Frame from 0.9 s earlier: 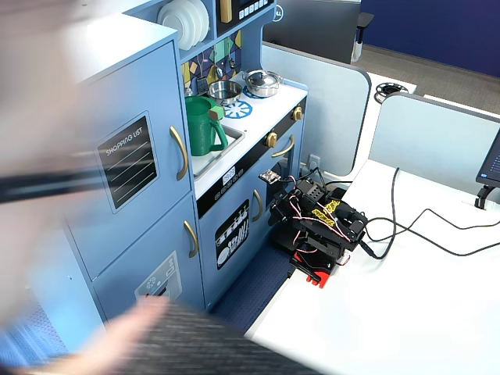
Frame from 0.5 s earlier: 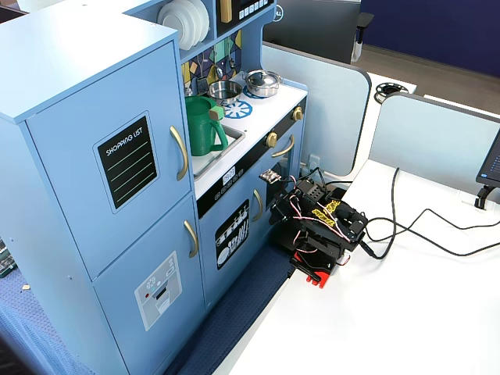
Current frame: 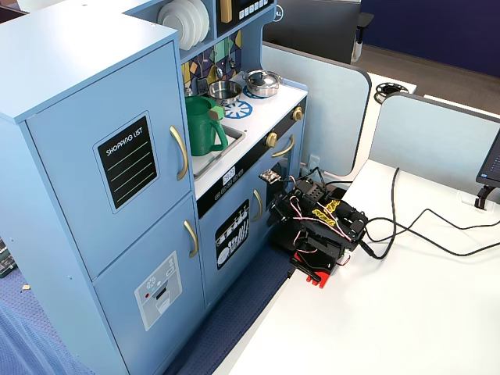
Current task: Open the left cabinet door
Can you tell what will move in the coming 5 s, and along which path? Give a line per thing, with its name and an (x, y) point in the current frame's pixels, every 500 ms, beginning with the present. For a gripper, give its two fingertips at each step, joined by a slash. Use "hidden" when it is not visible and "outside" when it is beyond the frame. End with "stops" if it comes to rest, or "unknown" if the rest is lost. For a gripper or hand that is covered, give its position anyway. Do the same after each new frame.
blue cabinet door with shopping list: (120, 155) (120, 155) (120, 155) (120, 155) (120, 155) (128, 161) (133, 164) (134, 165) (136, 167) (143, 176) (146, 182)
black robot gripper: (266, 221)/(269, 225) (231, 201)/(239, 210) (208, 169)/(207, 182) (193, 154)/(191, 170) (182, 159)/(182, 176) (187, 179)/(192, 201) (216, 166)/(222, 189) (229, 149)/(227, 168) (218, 153)/(217, 174) (219, 177)/(222, 200) (229, 195)/(233, 211)

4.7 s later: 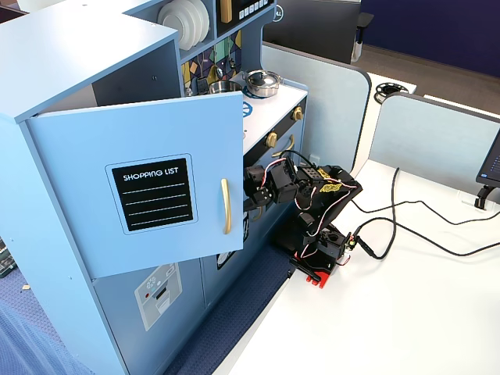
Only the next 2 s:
black robot gripper: (223, 191)/(227, 214) (233, 197)/(237, 209) (247, 209)/(251, 214) (265, 226)/(268, 229) (269, 225)/(271, 228)

